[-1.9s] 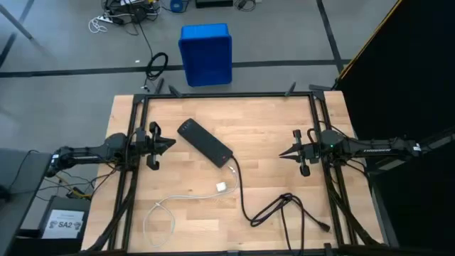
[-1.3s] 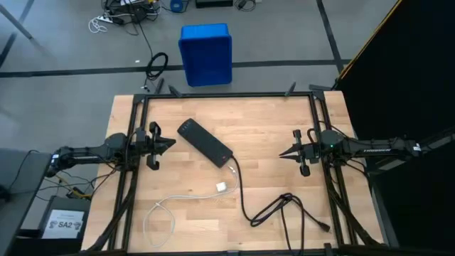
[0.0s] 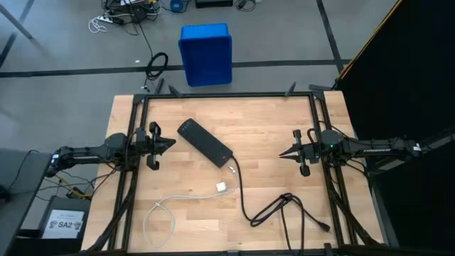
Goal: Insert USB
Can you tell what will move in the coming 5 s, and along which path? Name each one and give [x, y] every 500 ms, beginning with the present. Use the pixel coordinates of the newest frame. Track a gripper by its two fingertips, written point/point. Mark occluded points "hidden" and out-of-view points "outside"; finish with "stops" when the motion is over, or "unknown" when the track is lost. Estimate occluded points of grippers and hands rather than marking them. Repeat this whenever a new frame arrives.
robot's left gripper: [176, 142]/[176, 142] [176, 142]/[176, 142] [176, 142]/[176, 142] [176, 142]/[176, 142] [176, 142]/[176, 142] [176, 142]/[176, 142] [175, 141]/[175, 141] [166, 137]/[166, 137] [179, 149]/[179, 149] [202, 181]/[202, 181] [212, 178]/[211, 185]

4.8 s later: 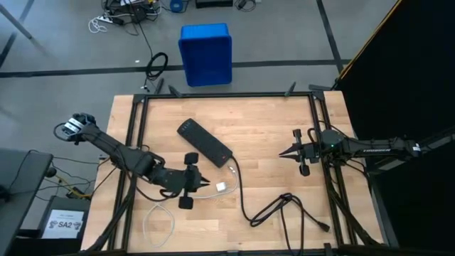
robot's left gripper: [209, 181]/[209, 183] [217, 179]/[216, 190] [222, 182]/[222, 193] [222, 182]/[222, 193] [221, 173]/[221, 184] [220, 171]/[220, 181] [218, 172]/[218, 183] [224, 169]/[223, 180] [232, 167]/[229, 177] stops

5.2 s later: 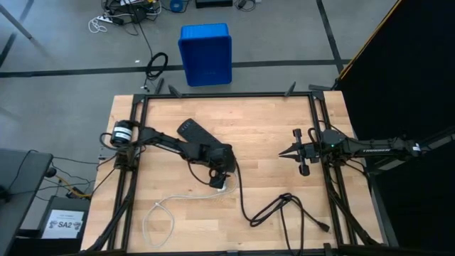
white USB cable: [179, 206] [179, 206] [179, 206] [180, 206] [181, 208] [173, 217] [167, 216] stops
robot's left gripper: [233, 165]/[231, 175] [233, 165]/[231, 174] [233, 169]/[232, 173] [235, 170]/[234, 170] [229, 180]/[229, 180] [202, 199]/[202, 199] [196, 194]/[196, 195] [201, 185]/[199, 192] [204, 185]/[207, 189] [206, 193]/[206, 193] [216, 200]/[216, 200]

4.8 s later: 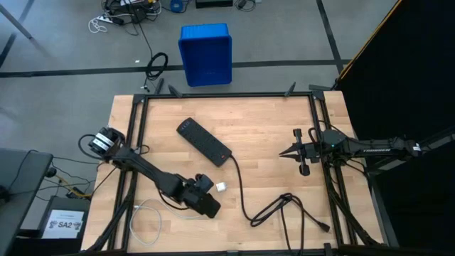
robot's left gripper: [214, 199]/[214, 199] [212, 216]/[212, 216] [185, 218]/[185, 218] [196, 194]/[197, 196] [204, 188]/[213, 192] [203, 186]/[213, 187] [201, 186]/[210, 185] [203, 188]/[211, 187] [201, 187]/[207, 186] [204, 185]/[204, 185] [213, 186]/[213, 186]
robot's right gripper: [279, 155]/[279, 155] [280, 153]/[280, 153] [283, 156]/[283, 156] [288, 161]/[287, 161] [285, 162]/[284, 161] [285, 162]/[284, 162] [282, 158]/[282, 158] [282, 158]/[282, 158] [282, 156]/[282, 156] [281, 155]/[281, 155] [282, 148]/[282, 148]

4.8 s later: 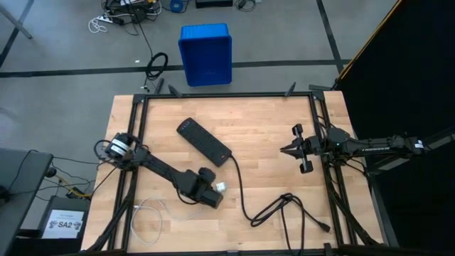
robot's left gripper: [208, 188]/[208, 188] [211, 187]/[211, 187] [206, 200]/[206, 200] [202, 199]/[202, 199] [203, 201]/[203, 201] [204, 201]/[204, 201] [204, 204]/[204, 204] [208, 198]/[208, 198] stops
robot's right gripper: [280, 150]/[280, 150] [271, 148]/[271, 148] [245, 172]/[245, 172] [223, 189]/[219, 179] [223, 192]/[219, 180] [222, 192]/[219, 180] [223, 190]/[219, 178] [224, 192]/[220, 181] [223, 192]/[220, 182] [217, 196]/[213, 186] [217, 196]/[215, 187]

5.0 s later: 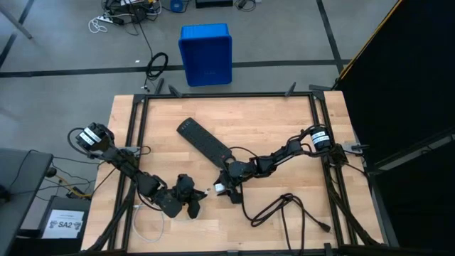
white USB charger: [220, 187] [220, 188] [222, 202] [224, 214] [223, 213] [221, 210] [220, 210] [219, 209] stops
robot's left gripper: [207, 195]/[207, 195] [205, 200]/[205, 200] [205, 218]/[205, 218] [206, 223]/[206, 223] [209, 218]/[209, 218] [208, 218]/[208, 218] [208, 215]/[208, 215] [208, 215]/[208, 215] [207, 216]/[207, 216] [208, 216]/[208, 216] [210, 213]/[210, 213]
robot's right gripper: [217, 196]/[215, 187] [217, 194]/[216, 189] [216, 209]/[214, 204] [217, 217]/[215, 212] [216, 216]/[215, 212] [215, 213]/[213, 208] [214, 213]/[212, 208] [213, 212]/[211, 207] stops

